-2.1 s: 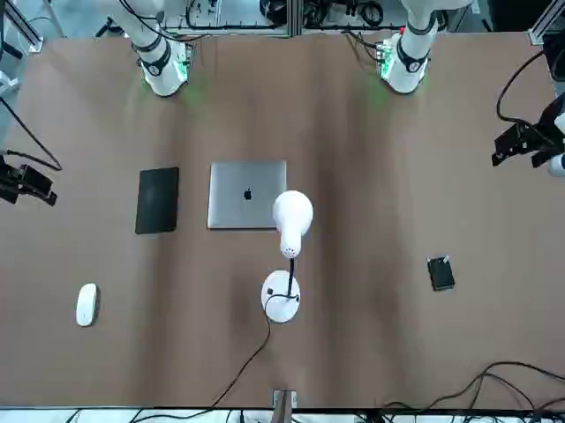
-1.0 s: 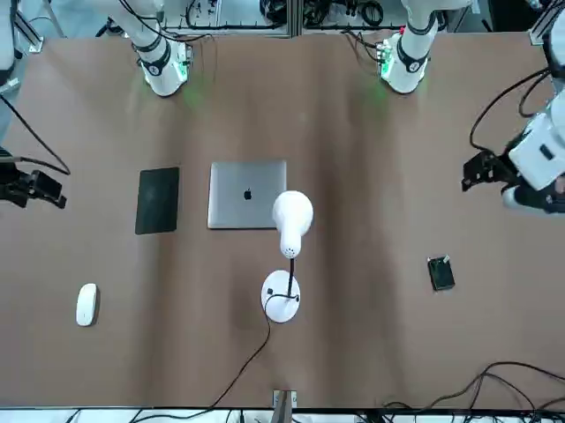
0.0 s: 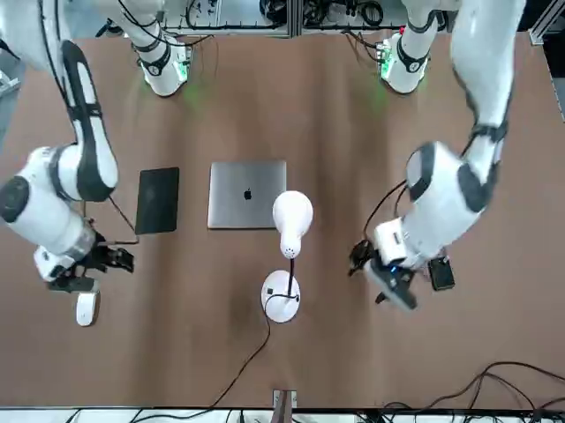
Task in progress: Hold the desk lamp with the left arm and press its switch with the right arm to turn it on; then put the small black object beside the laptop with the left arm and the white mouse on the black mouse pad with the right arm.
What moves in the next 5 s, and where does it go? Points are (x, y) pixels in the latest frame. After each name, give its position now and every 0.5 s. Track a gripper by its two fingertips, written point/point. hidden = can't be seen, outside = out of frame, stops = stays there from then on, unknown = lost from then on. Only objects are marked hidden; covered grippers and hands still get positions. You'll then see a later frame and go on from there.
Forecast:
left gripper: (102, 272)/(105, 249) (158, 279)/(160, 258) (213, 285)/(215, 266) (240, 287)/(242, 272) (249, 286)/(251, 275) (259, 285)/(260, 279) (264, 284)/(265, 280) (267, 283)/(267, 279) stops
right gripper: (377, 302)/(364, 273) (350, 309)/(338, 280) (324, 316)/(312, 287) (312, 316)/(300, 288) (309, 311)/(296, 284) (306, 307)/(292, 280) (301, 302)/(288, 278) (295, 298)/(285, 278) stops

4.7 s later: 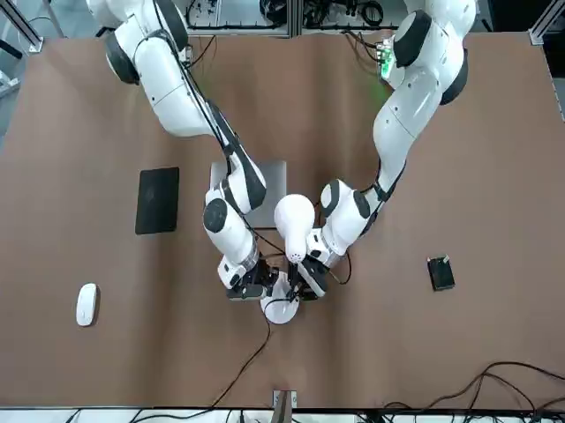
left gripper: (271, 285)/(272, 281) (269, 286)/(270, 283) (268, 288)/(269, 284) (268, 289)/(268, 285) (268, 287)/(269, 284) (268, 285)/(269, 282) (268, 284)/(269, 280) (242, 289)/(243, 285) (186, 301)/(186, 295) (107, 315)/(103, 300) (85, 315)/(76, 296)
right gripper: (293, 296)/(288, 282) (291, 294)/(286, 281) (290, 293)/(285, 280) (290, 293)/(285, 280) (290, 293)/(285, 280) (290, 293)/(285, 280) (290, 293)/(285, 280) (294, 299)/(285, 279) (302, 307)/(289, 280) (336, 296)/(324, 269) (391, 283)/(380, 258)

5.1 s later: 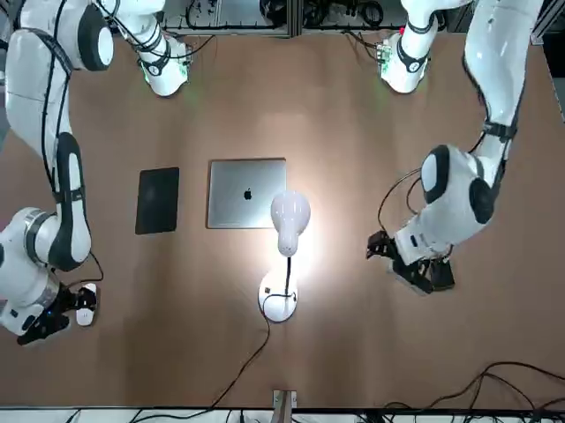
white computer mouse: (87, 304) (87, 304) (87, 304) (90, 305) (105, 277) (130, 234) (142, 218) (150, 210) (153, 206) stops
small black box: (441, 273) (441, 273) (441, 273) (441, 273) (441, 273) (441, 273) (441, 273) (441, 273) (441, 275) (426, 266) (387, 239)
left gripper: (83, 315)/(74, 294) (88, 314)/(78, 293) (92, 311)/(82, 293) (96, 308)/(86, 299) (111, 280)/(99, 271) (135, 236)/(124, 228) (147, 220)/(136, 213) (155, 213)/(144, 206) (151, 216)/(141, 200) (110, 223)/(104, 202) (60, 219)/(58, 193)
right gripper: (403, 280)/(392, 256) (433, 279)/(422, 256) (453, 279)/(443, 257) (458, 281)/(448, 259) (454, 283)/(445, 261) (449, 285)/(441, 262) (447, 285)/(440, 262) (446, 284)/(438, 263) (445, 284)/(437, 265) (431, 275)/(423, 256) (392, 249)/(384, 229)

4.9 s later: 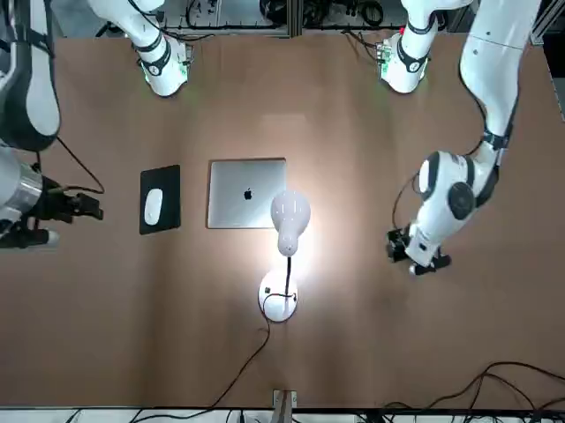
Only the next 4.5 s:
small black box: (399, 248) (341, 205) hidden hidden hidden (317, 205) stops
left gripper: (69, 221)/(66, 196) (26, 209)/(26, 182) (4, 207)/(4, 181) outside outside outside outside outside outside outside
right gripper: (403, 257)/(395, 238) (345, 215)/(337, 196) (326, 197)/(319, 180) (321, 208)/(315, 189) (320, 214)/(314, 193) (322, 216)/(316, 192) (353, 216)/(347, 192) (395, 211)/(389, 186) (450, 186)/(441, 160) (504, 161)/(493, 134)

